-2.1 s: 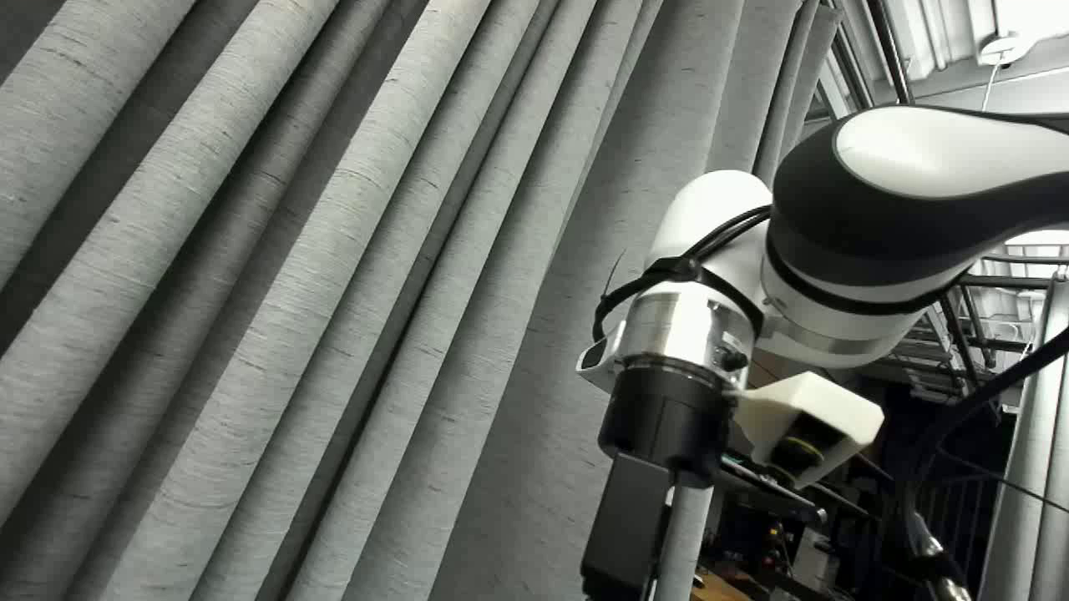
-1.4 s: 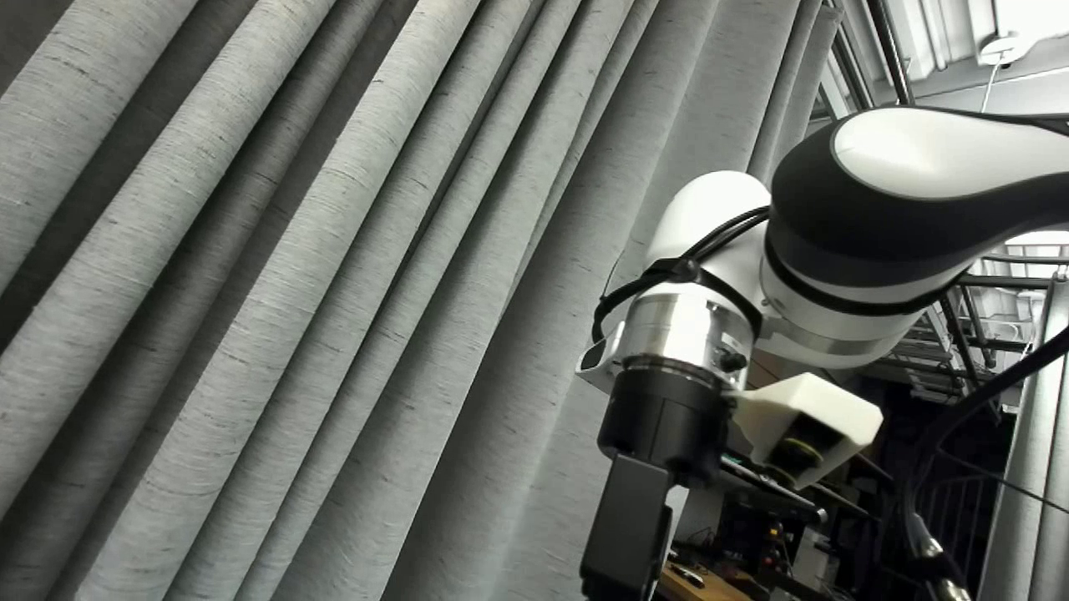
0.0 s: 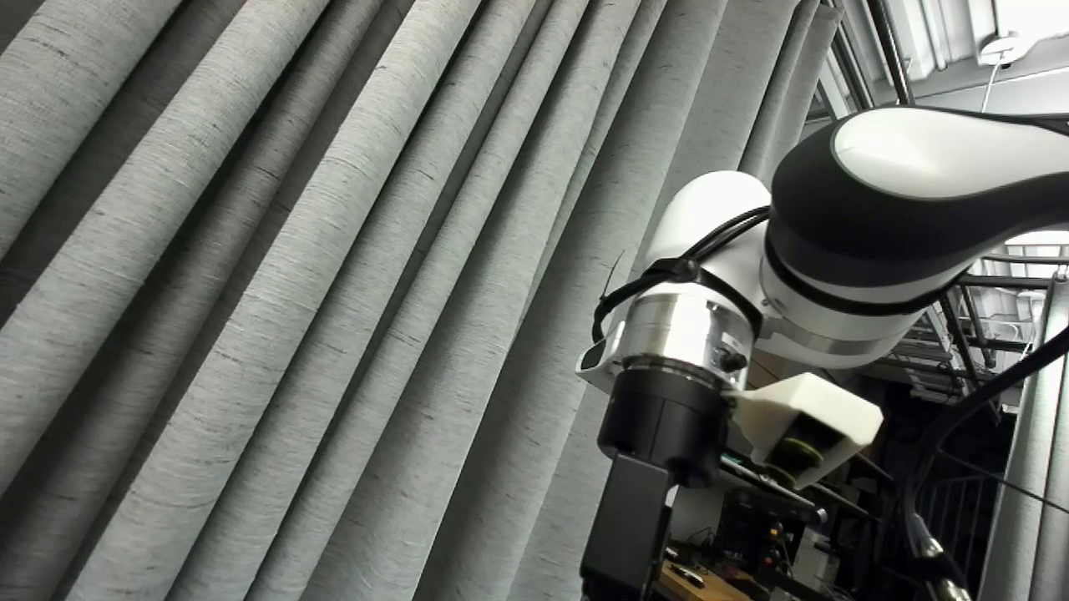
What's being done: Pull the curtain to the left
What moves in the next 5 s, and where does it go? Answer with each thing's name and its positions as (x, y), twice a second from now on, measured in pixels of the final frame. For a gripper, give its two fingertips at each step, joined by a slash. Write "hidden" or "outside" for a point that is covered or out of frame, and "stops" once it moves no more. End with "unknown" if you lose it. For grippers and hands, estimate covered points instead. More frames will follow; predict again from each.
gripper: outside outside outside (661, 537)/(631, 541) (710, 513)/(681, 509) (710, 517)/(680, 513) (740, 520)/(702, 509) (769, 512)/(726, 493) (764, 514)/(721, 496) (764, 509)/(719, 490) (766, 483)/(722, 465)

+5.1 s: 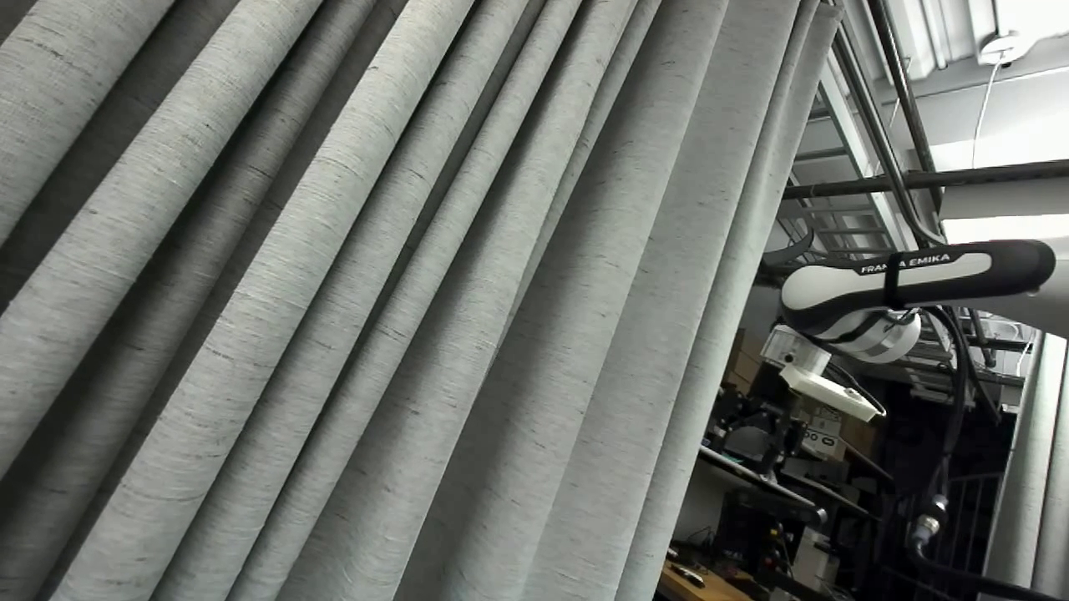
gray curtain: (377, 284) (377, 284) (377, 284) (377, 284) (377, 284) (378, 284) (379, 284) (364, 283) (349, 281) (332, 279) (307, 276)
gripper: (764, 471)/(720, 453) (743, 431)/(706, 414) (729, 411)/(699, 393) (718, 378)/(687, 363) (718, 363)/(686, 348) (732, 350)/(699, 334) (739, 350)/(715, 338) (726, 343)/(723, 341) (681, 326)/(680, 326) (617, 278)/(616, 277) (568, 227)/(568, 226)

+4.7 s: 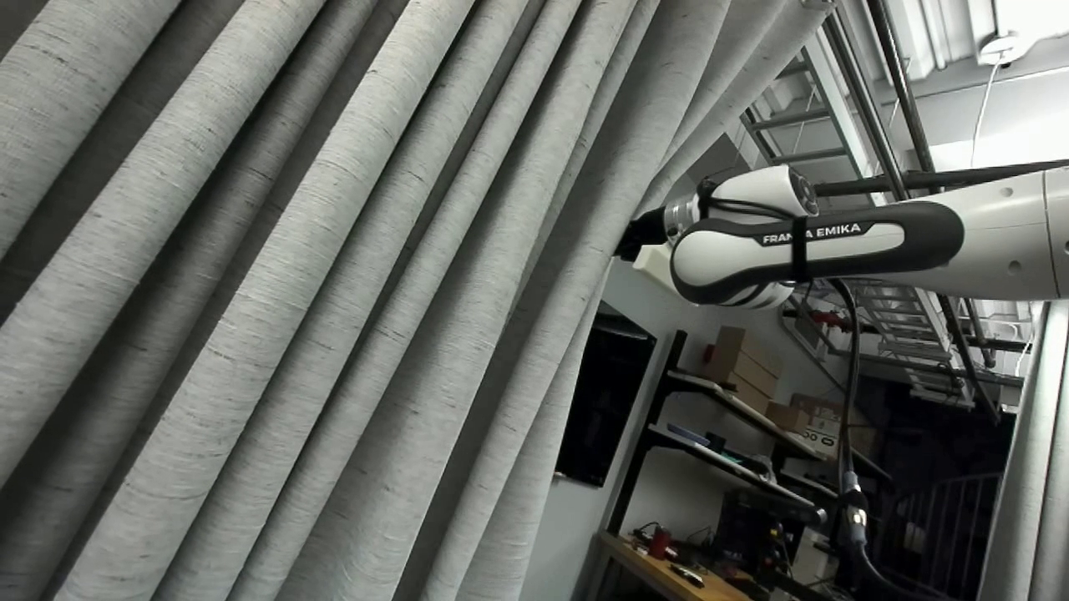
gray curtain: (321, 277) (294, 276) (265, 275) (237, 277) (229, 278) (224, 279) (219, 280) (217, 280) (220, 280) (220, 280) (207, 272)
gripper: (595, 253)/(595, 252) (548, 202)/(548, 202) (508, 162)/(508, 161) (474, 118)/(474, 118) (460, 93)/(459, 92) (449, 81)/(448, 80) (444, 81)/(444, 81) (447, 91)/(446, 91) (454, 106)/(453, 105) (455, 107)/(454, 107) (415, 159)/(400, 150)

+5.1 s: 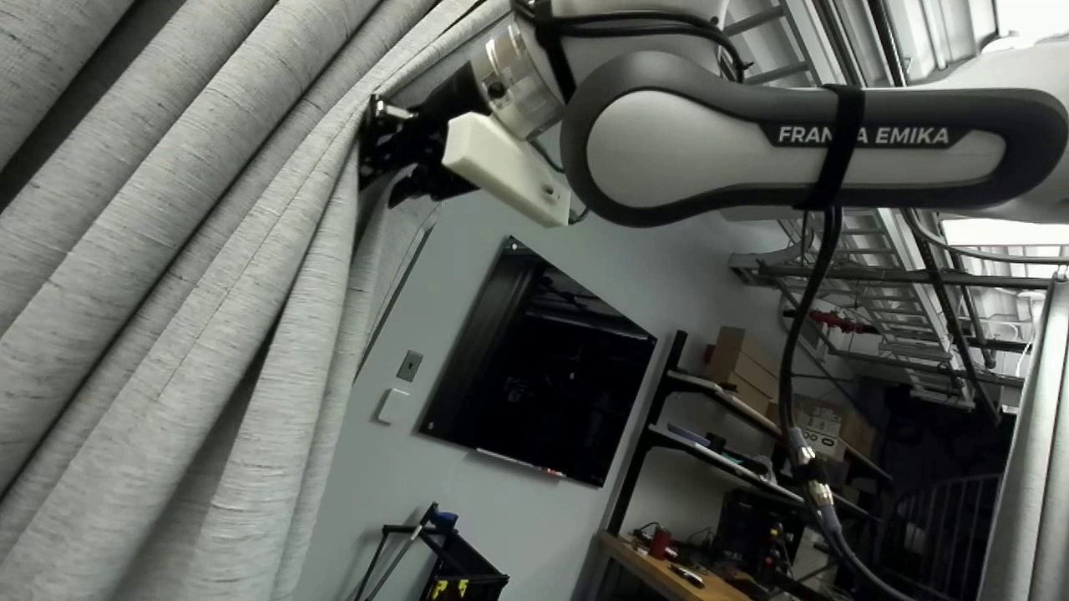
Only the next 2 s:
gray curtain: (204, 270) (295, 271) (317, 280) (326, 283) (329, 284)
gripper: (386, 198)/(357, 184) (321, 324)/(217, 312) (303, 352)/(187, 346) stops

